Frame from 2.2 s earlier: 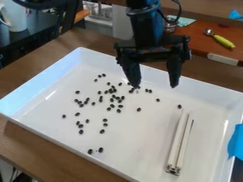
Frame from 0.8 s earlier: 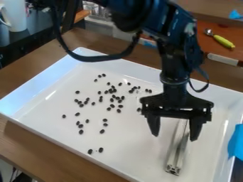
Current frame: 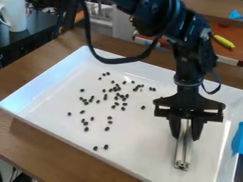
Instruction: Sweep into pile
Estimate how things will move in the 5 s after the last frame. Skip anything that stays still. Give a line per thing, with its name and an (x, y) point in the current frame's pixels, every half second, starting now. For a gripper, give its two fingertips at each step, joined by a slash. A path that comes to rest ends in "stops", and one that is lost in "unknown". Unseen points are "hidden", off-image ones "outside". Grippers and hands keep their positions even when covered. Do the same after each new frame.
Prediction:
aluminum extrusion bar: (185, 139) (178, 122) (173, 113) (181, 114) (189, 116) (185, 111) (174, 107) (155, 101) (133, 93) (107, 85) (94, 80)
dark beans: (112, 101) (113, 100) (113, 100) (113, 100) (113, 100) (113, 100) (112, 100) (110, 99) (103, 97) (94, 93) (84, 93)
black robot gripper: (176, 138)/(195, 140) (169, 122)/(187, 125) (166, 112)/(184, 114) (174, 114)/(191, 116) (181, 117)/(199, 119) (177, 113)/(194, 114) (166, 108)/(182, 109) (147, 100)/(162, 102) (124, 92)/(139, 93) (99, 83)/(113, 84) (85, 79)/(99, 79)

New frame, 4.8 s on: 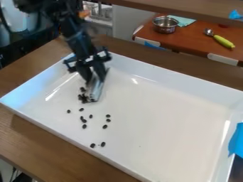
aluminum extrusion bar: (97, 83) (88, 77) (80, 71) (71, 65) (93, 90) (124, 124) (130, 141) (103, 136) (89, 126) (85, 103) (105, 114)
dark beans: (88, 92) (79, 94) (71, 96) (63, 99) (61, 99) (61, 99) (60, 100) (59, 102) (57, 103) stops
white tray: (130, 115) (129, 117) (128, 118) (127, 119) (127, 120) (127, 120) (126, 120) (125, 122) stops
black robot gripper: (89, 82)/(103, 81) (80, 76)/(94, 75) (71, 71)/(86, 68) (61, 65)/(78, 62) (84, 90)/(101, 89) (115, 124)/(133, 123) (122, 140)/(140, 141) (94, 132)/(111, 134) (80, 121)/(97, 123) (77, 99)/(95, 100) (97, 111)/(115, 113)

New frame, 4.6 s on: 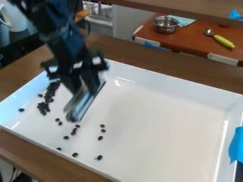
aluminum extrusion bar: (84, 98) (110, 118) (119, 135) (108, 140) (102, 138) (99, 133) (82, 125) (68, 115) (49, 110) (47, 104) (71, 108)
dark beans: (57, 103) (57, 103) (57, 103) (56, 104) (56, 104) (56, 103) (54, 102) (50, 100) (45, 100) (43, 100) (43, 100)
black robot gripper: (76, 94)/(94, 95) (102, 115)/(120, 117) (112, 133)/(130, 136) (100, 138)/(118, 142) (95, 135)/(113, 139) (93, 128)/(110, 132) (76, 119)/(92, 123) (62, 110)/(78, 113) (42, 105)/(58, 108) (38, 100)/(55, 103) (64, 104)/(81, 106)

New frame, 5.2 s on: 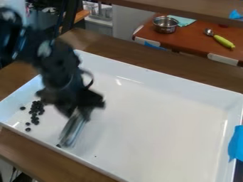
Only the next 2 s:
aluminum extrusion bar: (77, 123) (74, 121) (71, 115) (70, 102) (69, 89)
dark beans: (43, 100) (43, 99) (42, 98) (39, 99) (36, 99)
black robot gripper: (69, 117)/(87, 120) (65, 116)/(82, 119) (62, 111)/(79, 113) (61, 98)/(78, 100) (60, 85)/(78, 87)

